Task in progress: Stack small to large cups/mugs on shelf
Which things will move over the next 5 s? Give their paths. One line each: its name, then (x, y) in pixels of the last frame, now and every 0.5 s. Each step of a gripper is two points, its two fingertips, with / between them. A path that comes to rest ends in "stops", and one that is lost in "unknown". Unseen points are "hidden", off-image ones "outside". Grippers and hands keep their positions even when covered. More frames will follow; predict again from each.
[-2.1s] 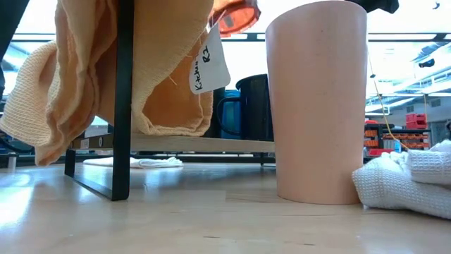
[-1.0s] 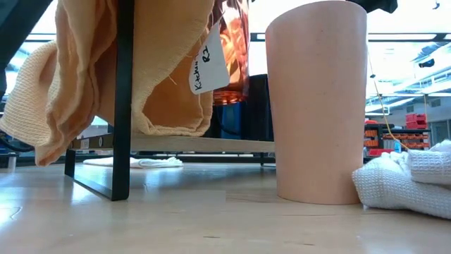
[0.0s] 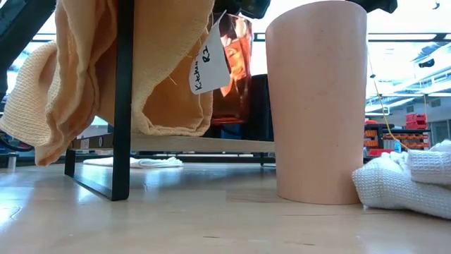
orange translucent tumbler: (226, 68) (230, 68) (229, 78) (229, 79) (228, 79) (227, 83) stops
left gripper: (224, 37)/(202, 37) (228, 37)/(204, 37) (225, 49)/(202, 49) (224, 50)/(201, 50) (222, 50)/(200, 50) (221, 53)/(199, 53) (221, 55)/(199, 55) (223, 55)/(196, 55) (226, 54)/(191, 54) (225, 41)/(187, 39) outside

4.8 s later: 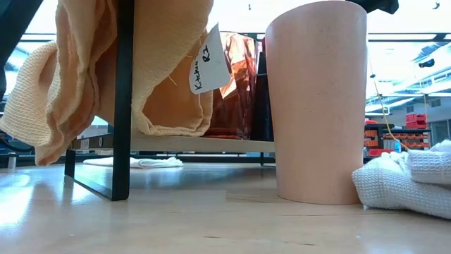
tall pink cup: (317, 103) (317, 103) (317, 103) (317, 103) (317, 103) (317, 103) (317, 103) (316, 100) (294, 52) (234, 2) hidden
right gripper: outside outside outside outside (328, 14)/(283, 24) (329, 19)/(282, 32) (331, 25)/(280, 41) (339, 44)/(282, 47) outside outside outside

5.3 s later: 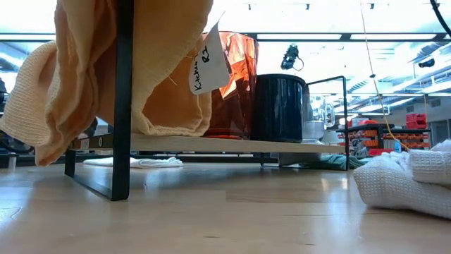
orange translucent tumbler: (228, 85) (225, 85) (227, 86) (229, 86) (231, 87) (232, 88) (234, 89) (234, 89) (234, 89) (234, 89) (244, 90)
tall pink cup: hidden hidden hidden (162, 52) (161, 58) (163, 65) (165, 71) (166, 72) (166, 72) (161, 68) (161, 66)
dark navy enamel mug: (269, 108) (269, 108) (271, 108) (274, 109) (275, 109) (276, 109) (278, 109) (278, 109) (278, 109) (278, 109) (284, 111)
right gripper: outside outside outside (185, 10)/(162, 18) (185, 18)/(163, 25) (189, 27)/(168, 34) (192, 34)/(173, 41) (192, 35)/(173, 42) (192, 34)/(173, 41) (190, 33)/(170, 40) (196, 39)/(179, 46)

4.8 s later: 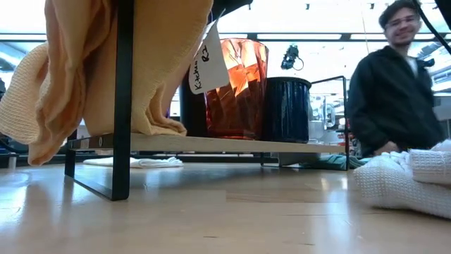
orange translucent tumbler: (234, 89) (258, 91) stops
tall pink cup: (154, 63) (172, 71) (185, 73) (195, 73) stops
dark navy enamel mug: (278, 109) (295, 113) stops
right gripper: (189, 34)/(169, 41) (208, 47)/(194, 54) (214, 47)/(201, 54) (221, 48)/(206, 55) (216, 20)/(192, 28) outside outside outside (411, 0)/(410, 27) (387, 7)/(396, 50) (367, 20)/(383, 70)

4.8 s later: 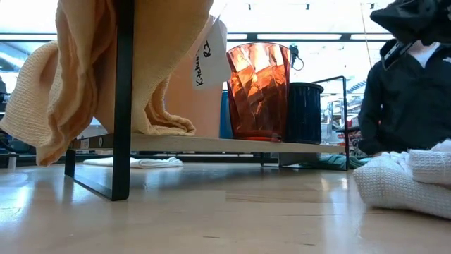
right gripper: (371, 16)/(385, 68) (362, 27)/(380, 73) (358, 31)/(377, 79) (355, 38)/(374, 85) (355, 53)/(375, 90) (354, 58)/(375, 91) (352, 58)/(374, 90) (351, 58)/(374, 89) (350, 60)/(375, 92) stops

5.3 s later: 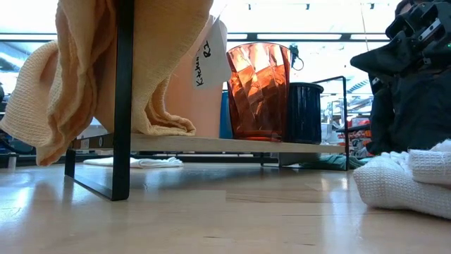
left gripper: outside outside outside outside outside outside outside (109, 43)/(98, 61) (106, 48)/(96, 66) (99, 55)/(89, 72) (96, 61)/(83, 78)

